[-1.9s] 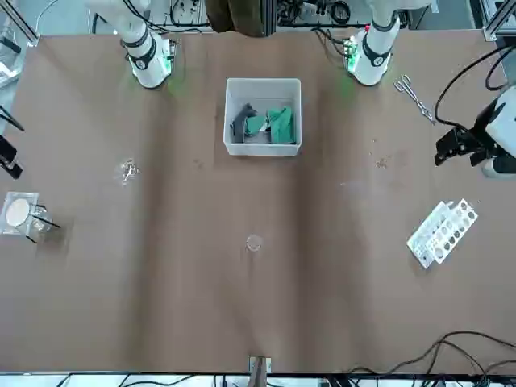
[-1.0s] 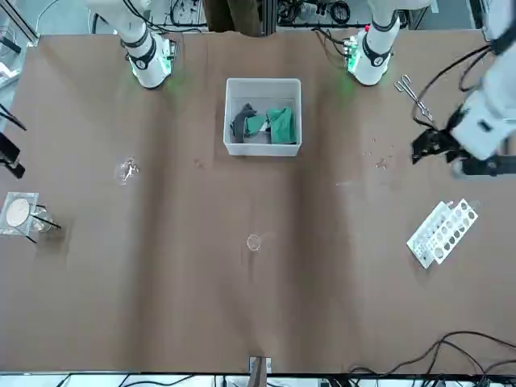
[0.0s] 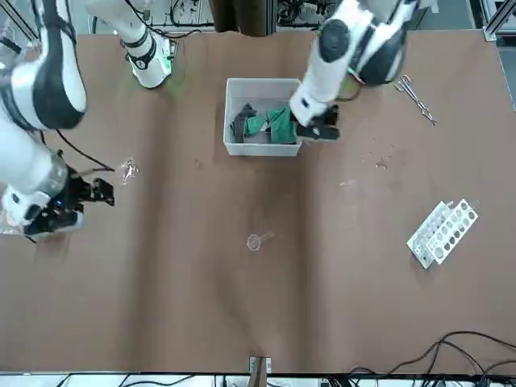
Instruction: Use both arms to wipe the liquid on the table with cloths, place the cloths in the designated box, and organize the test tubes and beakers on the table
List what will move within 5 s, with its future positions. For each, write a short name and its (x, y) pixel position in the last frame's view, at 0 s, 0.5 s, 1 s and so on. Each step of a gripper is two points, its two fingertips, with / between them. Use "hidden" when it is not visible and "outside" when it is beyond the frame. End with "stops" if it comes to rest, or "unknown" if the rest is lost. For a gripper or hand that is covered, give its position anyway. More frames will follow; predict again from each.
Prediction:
green cloth: (281, 126) (281, 126) (281, 126) (281, 126) (281, 126) (282, 127) (282, 127) hidden (348, 167) (343, 165) (346, 160)
left gripper: (111, 204)/(79, 210) (125, 224)/(93, 231) (125, 226)/(93, 232) (125, 226)/(94, 232) (127, 225)/(96, 231) (133, 221)/(102, 227) (159, 202)/(129, 207) (208, 163)/(179, 165) (243, 133)/(218, 133) (255, 132)/(233, 133) (253, 131)/(243, 132)
right gripper: (296, 134)/(323, 135) (272, 123)/(296, 124) (270, 126)/(292, 127) (273, 128)/(288, 128) (279, 128)/(285, 129) (280, 129)/(285, 130) (284, 132)/(290, 133) (313, 147)/(319, 148) (349, 168)/(354, 170) (340, 170)/(344, 173) (342, 165)/(346, 168)

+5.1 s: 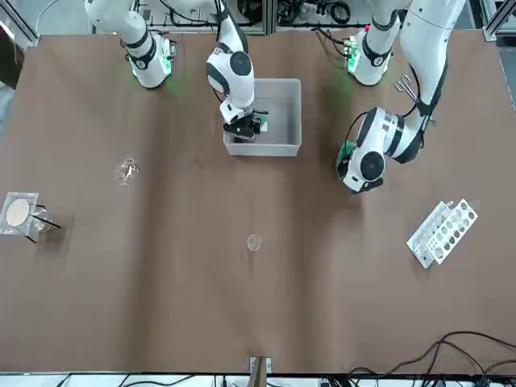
green cloth: (347, 159) (362, 136) (380, 131) (383, 134) hidden hidden hidden (366, 147) (379, 150) (365, 157) (336, 176)
green and grey cloth: (248, 123) (252, 127) (238, 142) (200, 167) (180, 178) (163, 172) (143, 168) (127, 167) (123, 165) (150, 162) (163, 159)
left gripper: (252, 131)/(244, 131) (252, 129)/(248, 130) (237, 141)/(232, 142) (196, 166)/(191, 168) (177, 176)/(173, 179) (162, 171)/(159, 175) (141, 168)/(139, 172) (125, 167)/(124, 172) (122, 165)/(121, 170) (149, 164)/(148, 169) (161, 162)/(160, 167)
right gripper: (343, 164)/(347, 167) (359, 143)/(363, 146) (374, 136)/(378, 139) (378, 136)/(382, 139) (355, 159)/(360, 162) (340, 173)/(345, 176) (347, 167)/(352, 169) (364, 155)/(369, 156) (375, 155)/(377, 158) (360, 164)/(363, 167) (332, 185)/(337, 188)

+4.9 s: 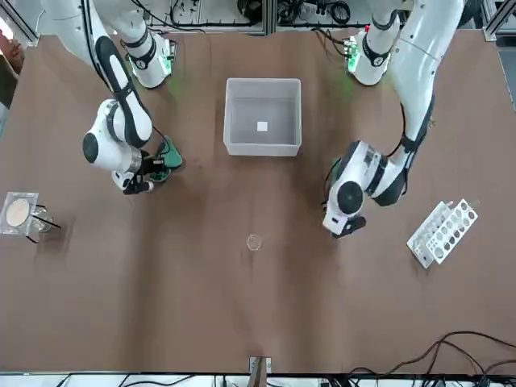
green cloth: (340, 173) (318, 192) (305, 171) hidden (287, 120) (285, 121) stops
green and grey cloth: (166, 159) (151, 158) (115, 152) (120, 153) (147, 156) (182, 156) (208, 137) (233, 119) (247, 112) (250, 116) (251, 122)
left gripper: (164, 162)/(164, 167) (148, 160)/(147, 165) (114, 153)/(113, 158) (119, 154)/(119, 159) (146, 159)/(146, 164) (181, 157)/(180, 161) (206, 135)/(204, 138) (232, 113)/(227, 115) (248, 106)/(243, 107) (253, 114)/(242, 115) (254, 127)/(234, 127)
right gripper: (335, 182)/(340, 185) (318, 198)/(322, 200) (305, 168)/(310, 171) (284, 129)/(289, 131) (283, 120)/(289, 122) (277, 128)/(293, 133) (274, 167)/(293, 172) (271, 206)/(293, 212) (267, 228)/(290, 234) (265, 235)/(285, 241) (263, 238)/(281, 244)

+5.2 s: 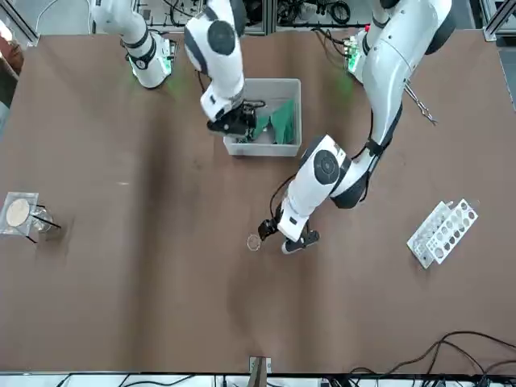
left gripper: (254, 131)/(231, 132) (223, 163)/(195, 165) (206, 175)/(179, 181) (194, 184)/(168, 195) (187, 189)/(162, 205) (185, 189)/(163, 211) (184, 189)/(163, 216) (188, 193)/(174, 226) (200, 205)/(194, 240) (216, 214)/(214, 249) (229, 218)/(228, 251)
right gripper: (262, 239)/(280, 245) (264, 242)/(276, 243) (261, 243)/(272, 239) (263, 244)/(271, 239) (264, 243)/(271, 239) (264, 241)/(270, 238) (264, 239)/(270, 237) (264, 237)/(269, 236) (264, 238)/(269, 235) (265, 236)/(270, 234) (299, 232)/(304, 230)

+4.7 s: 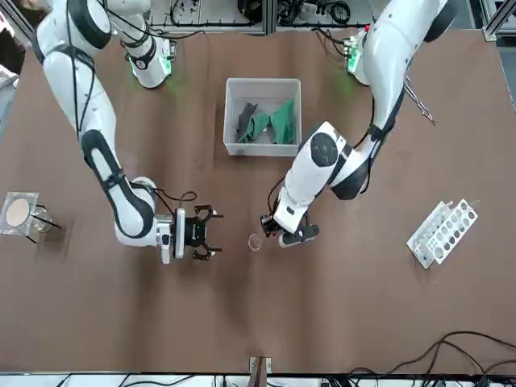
small glass beaker: (255, 242) (255, 242) (255, 242) (255, 242) (255, 242) (255, 242) (256, 239) (252, 245) (248, 250) (230, 256) (190, 262)
clear test tube: (264, 235) hidden hidden hidden hidden (479, 205) (475, 208) (471, 212) (468, 215) (465, 218) (463, 220)
left gripper: (223, 216)/(222, 250) (234, 219)/(232, 252) (244, 222)/(242, 254) (254, 225)/(252, 256) (257, 226)/(255, 256) (261, 227)/(259, 255) (265, 230)/(264, 252) (261, 237)/(259, 255) (257, 245)/(254, 259) (239, 251)/(236, 264) (200, 257)/(197, 273)
right gripper: (266, 235)/(271, 233) (321, 229)/(325, 228) (375, 223)/(380, 224) (430, 216)/(435, 219) (467, 203)/(471, 207) (485, 197)/(489, 200) (481, 202)/(485, 205) (478, 206)/(482, 209) (474, 210)/(478, 213) (472, 214)/(478, 218) (473, 220)/(482, 224)

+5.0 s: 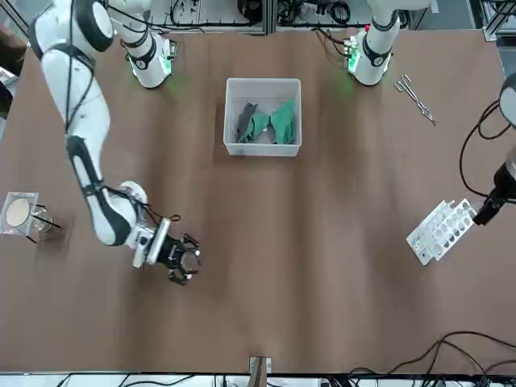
small glass beaker: (190, 262) (146, 249) (101, 235) (52, 220) (25, 204) (11, 199) (9, 199) (11, 204) (11, 208) stops
left gripper: (200, 257)/(197, 273) (157, 246)/(154, 258) (115, 234)/(111, 244) (69, 218)/(66, 228) (41, 202)/(38, 212) (26, 198)/(22, 207) (22, 198)/(19, 207) (23, 203)/(20, 212) (23, 207)/(19, 216) (26, 206)/(19, 221) (29, 202)/(17, 227)
right gripper: (473, 220)/(482, 224) (449, 186)/(472, 187) (426, 152)/(463, 151) (422, 149)/(458, 149) (427, 148)/(463, 152) stops

